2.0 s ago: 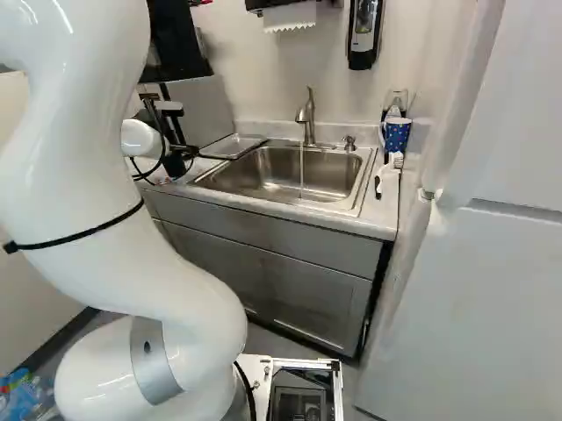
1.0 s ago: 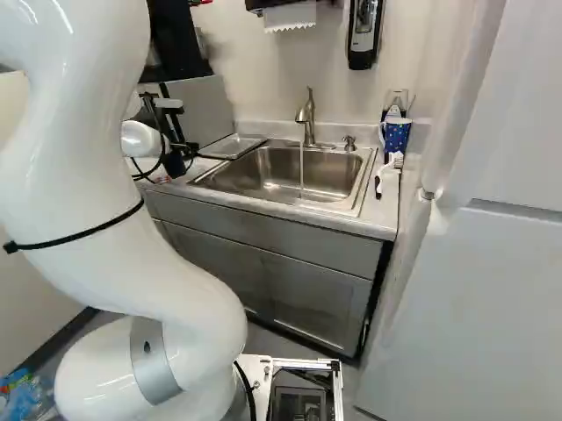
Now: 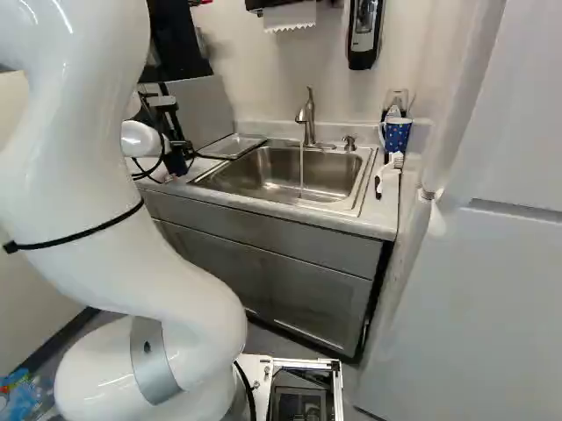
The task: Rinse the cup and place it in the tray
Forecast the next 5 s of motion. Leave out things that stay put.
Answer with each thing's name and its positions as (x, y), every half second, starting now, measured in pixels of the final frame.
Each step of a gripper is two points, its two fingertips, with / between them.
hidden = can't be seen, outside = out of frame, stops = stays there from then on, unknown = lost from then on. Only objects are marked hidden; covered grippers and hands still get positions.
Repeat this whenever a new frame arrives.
black cup: (175, 160) (176, 160) (179, 153) (190, 141) (204, 132) (218, 128) (230, 130) (243, 136) (256, 136) (261, 136) (265, 135)
robot gripper: (166, 148)/(191, 147) (167, 150)/(190, 149) (170, 145)/(192, 143) (181, 132)/(204, 130) (195, 122)/(217, 120) (209, 118)/(231, 117) (222, 123)/(244, 122) (234, 128)/(257, 127) (247, 129)/(270, 128) (252, 129)/(275, 128) (256, 129)/(279, 128)

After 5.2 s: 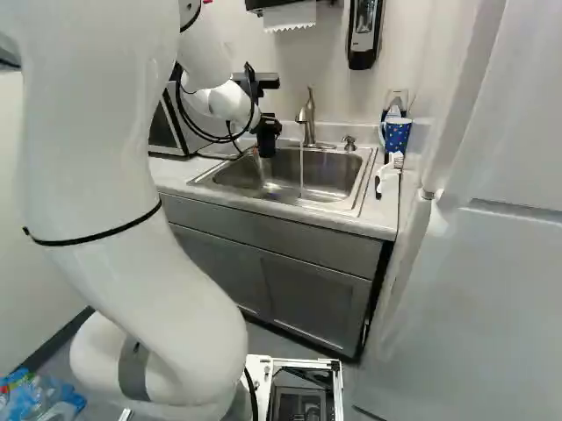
black cup: (266, 135) (266, 136) (267, 142) (268, 148) (270, 152) (272, 155) (276, 155) (284, 156) (293, 156) (298, 156) (298, 156)
robot gripper: (257, 129)/(280, 128) (257, 129)/(280, 129) (258, 135)/(281, 135) (259, 142)/(281, 142) (261, 147)/(283, 147) (263, 150)/(285, 150) (267, 150)/(289, 150) (275, 150)/(297, 151) (284, 151)/(306, 152) (289, 151)/(312, 153) (289, 151)/(312, 153)

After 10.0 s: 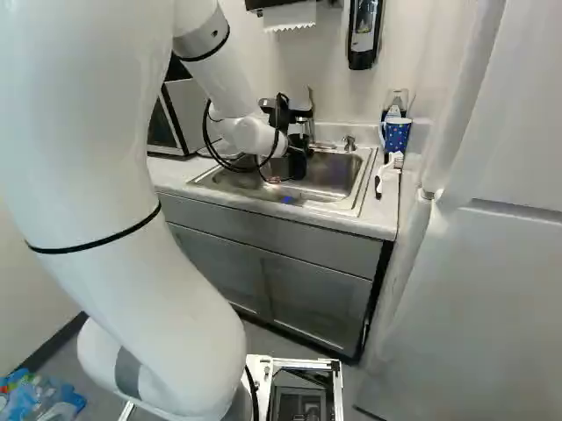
black cup: (298, 156) (298, 156) (298, 156) (293, 157) (284, 157) (272, 157) (265, 153) (263, 144) (262, 134) stops
robot gripper: (289, 151)/(312, 153) (289, 151)/(312, 153) (289, 151)/(312, 153) (285, 151)/(307, 153) (275, 152)/(298, 153) (264, 152)/(286, 153) (256, 148)/(279, 150) (254, 139)/(277, 140) (253, 129)/(276, 130) stops

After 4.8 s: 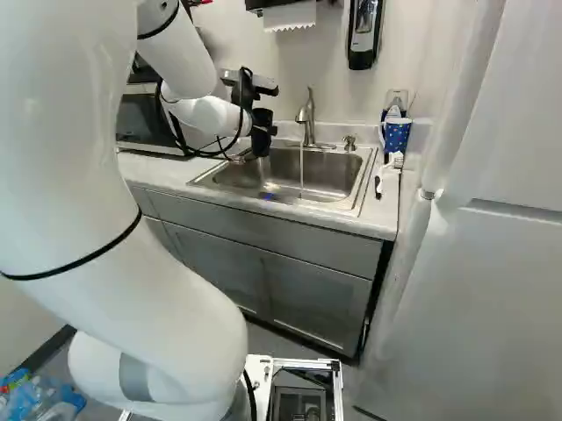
robot gripper: (253, 126)/(276, 131) (254, 124)/(275, 134) (256, 121)/(272, 138) (259, 119)/(270, 139) (261, 117)/(267, 139) (263, 117)/(264, 139) stops

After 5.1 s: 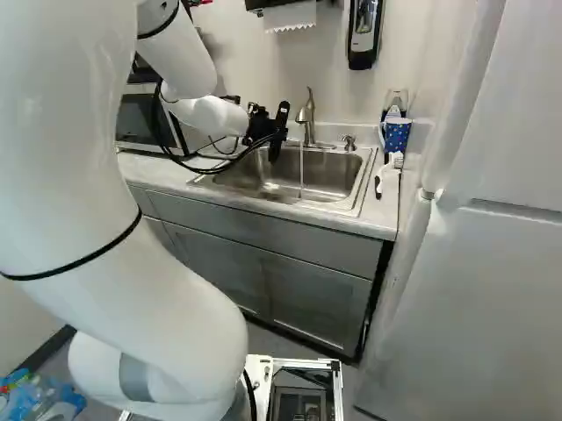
black cup: (263, 125) (263, 125) (262, 126) (262, 128) (261, 129) (261, 131) (261, 132) (262, 132) (263, 131) (256, 122) (246, 115)
robot gripper: (267, 117)/(261, 139) (264, 117)/(264, 139) (261, 117)/(267, 139) (259, 119)/(270, 139) (257, 121)/(272, 138) (255, 123)/(274, 135) (254, 125)/(275, 132) (253, 128)/(276, 127) (253, 127)/(276, 125) (247, 118)/(269, 115) (237, 112)/(258, 109)

